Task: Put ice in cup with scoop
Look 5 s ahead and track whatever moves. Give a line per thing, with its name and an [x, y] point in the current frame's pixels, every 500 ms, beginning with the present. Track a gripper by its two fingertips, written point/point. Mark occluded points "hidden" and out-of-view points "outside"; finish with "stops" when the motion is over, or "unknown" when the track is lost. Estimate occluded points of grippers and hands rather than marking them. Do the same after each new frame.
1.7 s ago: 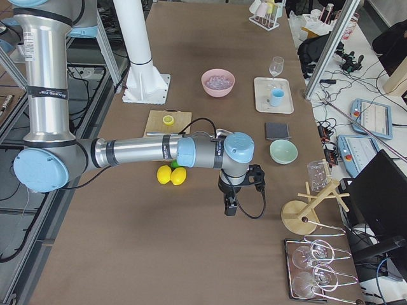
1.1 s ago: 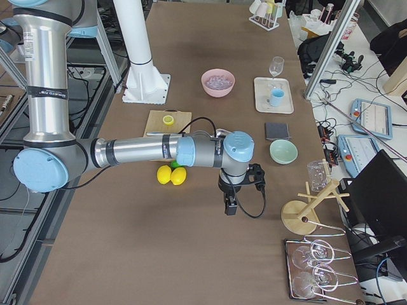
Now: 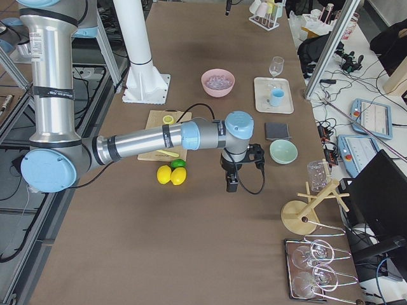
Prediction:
metal ice scoop: hidden hidden [222, 137] [222, 137] [222, 137] [223, 137] [224, 136] [232, 133] [239, 130] [242, 131] [240, 118]
robot's left gripper: [226, 11]/[225, 17] [229, 13]/[228, 18] [230, 16]/[227, 20] [232, 25]/[226, 27] [229, 41]/[219, 42] [223, 55]/[212, 56] [224, 65]/[212, 65] [221, 72]/[208, 73] [223, 76]/[210, 76] [226, 77]/[213, 78] [226, 78]/[213, 79]
robot's right gripper: [225, 166]/[228, 186] [223, 143]/[224, 161] [216, 132]/[214, 147] [210, 125]/[207, 139] [201, 129]/[198, 142] [199, 131]/[198, 141] [201, 135]/[200, 138] [208, 131]/[207, 134] [215, 132]/[215, 136] [217, 135]/[218, 139] [221, 126]/[223, 129]

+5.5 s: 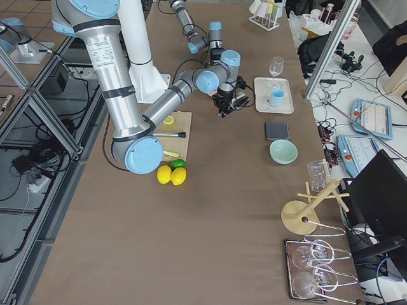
metal ice scoop: [237, 104] [230, 93] [224, 83] [219, 76] [218, 76] [218, 78] [218, 79] stops
robot's right gripper: [220, 115]/[223, 117] [217, 107]/[220, 109] [216, 99]/[219, 100] [220, 90]/[224, 91] [219, 88]/[223, 89] [218, 88]/[222, 89] [218, 90]/[222, 91] [215, 91]/[219, 91] stops

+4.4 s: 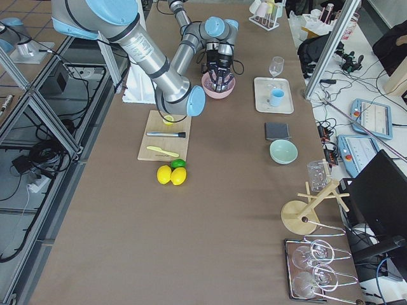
metal ice scoop: [219, 82] [220, 82] [220, 82] [220, 82] [221, 81] [221, 81] [221, 80] [223, 77] [227, 71] [233, 65] [246, 65]
robot's left gripper: [219, 81]/[206, 81] [219, 81]/[206, 81] [219, 81]/[206, 81] [219, 81]/[206, 81] [219, 81]/[206, 81] [219, 81]/[206, 81] [219, 81]/[206, 81] [219, 81]/[206, 81] [219, 81]/[206, 81] [224, 73]/[211, 73] [235, 57]/[223, 58]
robot's right gripper: [216, 92]/[219, 93] [216, 93]/[220, 94] [215, 94]/[219, 95] [215, 95]/[219, 95] [215, 94]/[219, 94] [214, 94]/[217, 95] [213, 94]/[217, 94] [212, 91]/[216, 92] [213, 86]/[216, 87] [223, 81]/[226, 82] [231, 83]/[234, 85]

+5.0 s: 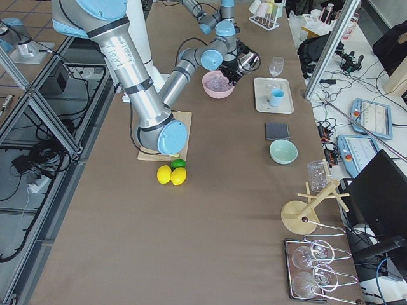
metal ice scoop: [245, 64] [252, 73] [258, 82] [264, 88] [269, 91] [269, 91] [267, 89] [268, 90] [270, 91] [272, 93] [266, 106]
robot's left gripper: [234, 58]/[222, 59] [241, 41]/[231, 44] [239, 14]/[233, 20] [229, 3]/[226, 8] outside/[221, 1] stops
robot's right gripper: [230, 82]/[233, 84] [236, 91]/[239, 93] [242, 92]/[244, 95] [245, 95]/[248, 97] [252, 96]/[254, 98] [253, 93]/[256, 95] [251, 89]/[254, 92] [250, 91]/[253, 93] [250, 90]/[252, 92] [254, 93]/[257, 95] [243, 112]/[245, 114]

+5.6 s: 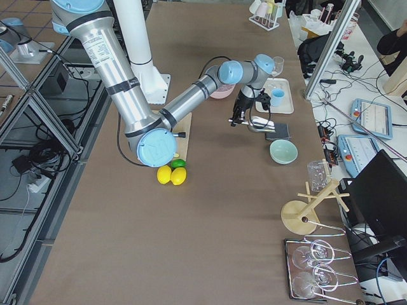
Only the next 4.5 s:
metal ice scoop: [258, 125] [246, 131] [234, 137] [228, 140] [226, 140] stops
robot's right gripper: [229, 125]/[229, 128] [215, 127]/[215, 130] [208, 133]/[207, 136] [204, 135]/[204, 138] [201, 136]/[201, 139] [201, 135]/[200, 141] [206, 131]/[204, 142] [226, 135]/[226, 150] [232, 167]/[238, 186] [229, 193]/[235, 215]

